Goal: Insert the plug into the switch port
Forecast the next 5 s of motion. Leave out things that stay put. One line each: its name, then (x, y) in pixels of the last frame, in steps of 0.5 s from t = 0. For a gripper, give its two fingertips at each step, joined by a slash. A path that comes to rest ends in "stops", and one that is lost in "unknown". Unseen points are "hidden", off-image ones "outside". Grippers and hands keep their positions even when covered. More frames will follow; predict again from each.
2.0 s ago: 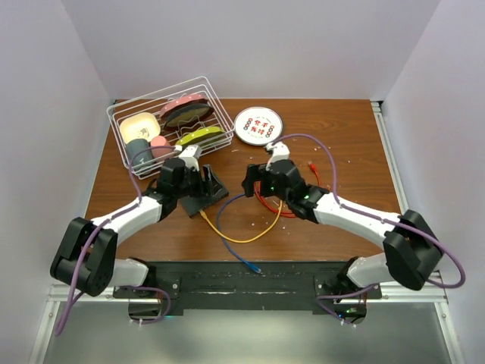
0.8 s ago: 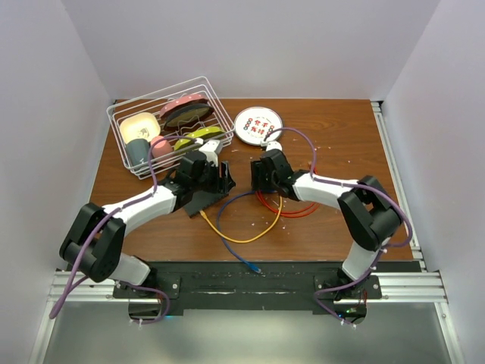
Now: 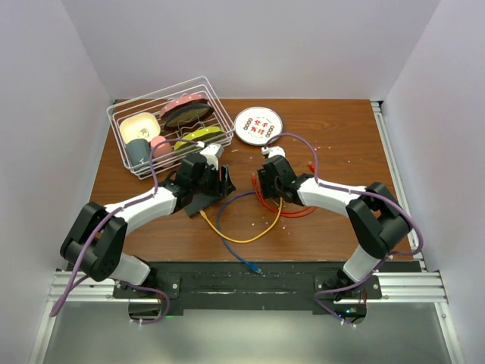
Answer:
blue ethernet cable: (231, 220) (231, 220) (232, 217) (236, 208) (240, 206) (243, 206) (245, 206) (249, 198) (254, 182) (257, 173) (256, 174)
yellow ethernet cable: (249, 229) (249, 229) (249, 229) (252, 222) (253, 220) (252, 219) (251, 216) (250, 213) (249, 203) (247, 195) (246, 194)
red ethernet cable: (294, 199) (294, 199) (292, 197) (292, 193) (292, 192) (293, 193) (293, 193) (293, 192) (294, 184) stops
red ethernet cable: (287, 206) (287, 206) (290, 206) (300, 197) (308, 194) (311, 195) (311, 195) (311, 194) (311, 190) (311, 185) (311, 184)
robot's left gripper: (221, 185)/(234, 188) (221, 190)/(233, 193) (221, 192)/(233, 195) (220, 194)/(232, 196) (221, 195)/(230, 197) (227, 204)/(233, 206) (235, 199)/(235, 199) (242, 186)/(242, 186) (248, 157)/(248, 157) (240, 148)/(254, 155) (214, 151)/(238, 159)
robot's right gripper: (266, 190)/(280, 186) (263, 191)/(277, 185) (259, 191)/(271, 186) (271, 180)/(271, 180) (277, 180)/(290, 179) (275, 173)/(289, 172) (275, 172)/(289, 171) (279, 167)/(293, 165) (282, 168)/(296, 167) (265, 179)/(277, 176) (240, 193)/(252, 188)

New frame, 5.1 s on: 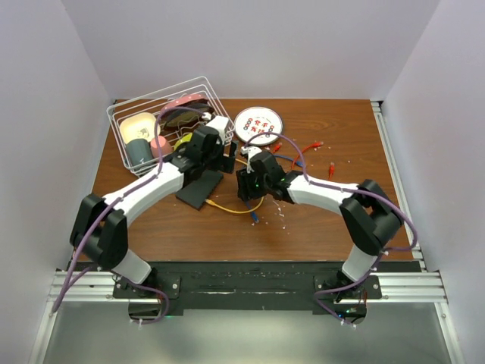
blue ethernet cable: (256, 174) (256, 174) (260, 171) (267, 165) (271, 153) (270, 155) (272, 170) (268, 174) (268, 175) (265, 176) (259, 167)
yellow ethernet cable: (246, 194) (244, 193) (244, 189) (251, 188) (258, 187) (258, 191) (258, 191) (257, 195) (255, 194) (250, 197) (251, 195)
robot's left gripper: (208, 156)/(233, 163) (206, 172)/(229, 177) (216, 181)/(236, 186) (226, 194)/(241, 200) (238, 202)/(253, 211) (243, 200)/(257, 211) (237, 194)/(253, 205) (236, 195)/(252, 205) (234, 191)/(250, 201) (234, 189)/(249, 199) (243, 199)/(255, 208)
robot's right gripper: (239, 195)/(250, 191) (239, 193)/(244, 190) (245, 187)/(245, 187) (252, 166)/(252, 166) (259, 154)/(259, 154) (261, 155)/(261, 155) (264, 178)/(266, 180) (266, 178)/(277, 183) (267, 201)/(278, 202) (258, 210)/(258, 210) (247, 193)/(247, 193)

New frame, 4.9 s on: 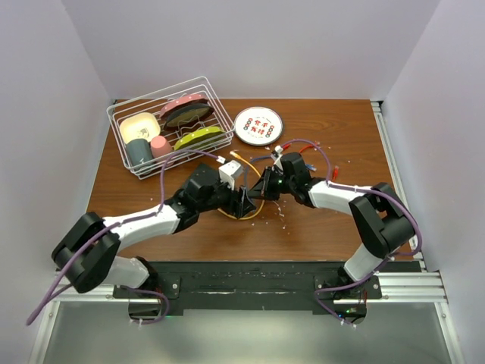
blue ethernet cable: (259, 168) (259, 166) (259, 167) (259, 168) (262, 167) (265, 167) (260, 176) (258, 180) (258, 180) (256, 180) (252, 177)
robot's left gripper: (243, 197)/(255, 206) (248, 201)/(258, 208) (235, 182)/(249, 194) (233, 186)/(246, 198) (245, 189)/(256, 201) (258, 194)/(266, 201) (257, 193)/(257, 193) (229, 188)/(236, 191) (207, 192)/(225, 197) (205, 196)/(223, 201) (209, 208)/(225, 214)
robot's right gripper: (247, 195)/(247, 195) (246, 189)/(246, 189) (245, 190)/(245, 190) (242, 190)/(242, 190) (249, 186)/(249, 186) (253, 182)/(253, 182) (252, 180)/(256, 182) (252, 176)/(264, 175) (258, 207)/(258, 207) (250, 223)/(250, 223) (235, 217)/(235, 217)

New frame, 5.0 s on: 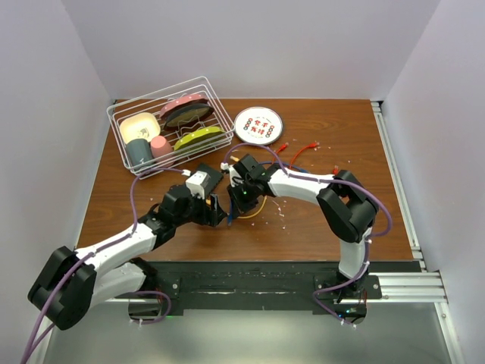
blue ethernet cable: (252, 177) (250, 176) (249, 175) (254, 173) (261, 173) (267, 173) (272, 170) (277, 167) (297, 157) (305, 181) (291, 208)
yellow ethernet cable: (251, 195) (251, 195) (251, 194) (252, 192) (254, 195) (255, 198) (256, 202) (256, 205) (257, 210) (255, 210) (253, 208)
red ethernet cable: (299, 182) (299, 182) (299, 182) (299, 182) (299, 185) (300, 188) (300, 189) (301, 190) (300, 194) stops
robot's left gripper: (209, 208)/(225, 213) (214, 214)/(227, 218) (222, 215)/(227, 217) (228, 210)/(228, 210) (237, 195)/(238, 195) (243, 198)/(243, 198) (239, 197)/(239, 198) (217, 165)/(232, 184) (202, 160)/(224, 172) (198, 157)/(221, 167) (215, 160)/(230, 173)
robot's right gripper: (234, 216)/(234, 216) (228, 216)/(228, 216) (227, 214)/(227, 214) (234, 200)/(238, 198) (239, 186)/(254, 168) (238, 198)/(246, 181) (238, 200)/(239, 194) (247, 174)/(247, 173) (288, 126)/(288, 126) (274, 125)/(275, 125) (244, 184)/(245, 184)

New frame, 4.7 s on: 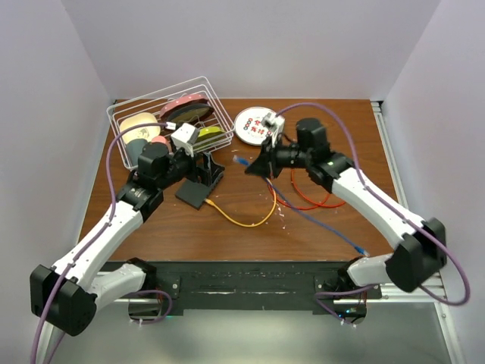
blue ethernet cable: (299, 209) (286, 208) (284, 211) (283, 209) (283, 209) (283, 209) (283, 206) (283, 201) (282, 196) (282, 196) (278, 200)
robot's left gripper: (202, 156)/(223, 167) (221, 165)/(233, 179) (230, 171)/(235, 188) (239, 181)/(242, 195) (232, 167)/(236, 175) (237, 174)/(238, 179) (238, 176)/(238, 177) (236, 166)/(237, 167) stops
robot's right gripper: (246, 170)/(246, 169) (244, 187)/(244, 187) (243, 189)/(244, 189) (244, 187)/(244, 187) (244, 187)/(244, 187) (244, 187)/(244, 187) (244, 188)/(245, 185) (241, 176)/(254, 158) (240, 175)/(251, 163) (239, 174)/(245, 167) (240, 172)/(241, 172)

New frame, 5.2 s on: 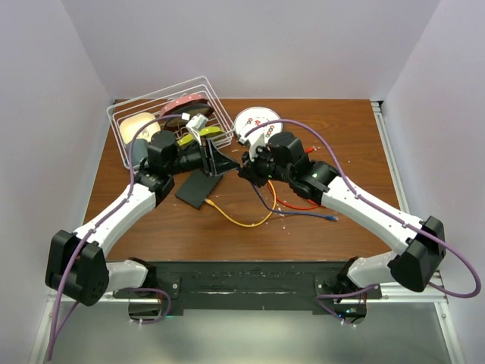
blue ethernet cable: (274, 204) (279, 210) (279, 215) (276, 217) (274, 216) stops
robot's left gripper: (236, 162)/(239, 164) (202, 162)/(218, 162) (175, 177)/(193, 173) (177, 175)/(194, 172) (179, 176)/(196, 172) (185, 177)/(201, 174) (187, 178)/(202, 175) (189, 179)/(203, 176) stops
robot's right gripper: (241, 171)/(241, 171) (235, 179)/(236, 179) (233, 200)/(233, 199) (226, 199)/(226, 199) (221, 197)/(222, 197) (221, 200)/(222, 199) stops

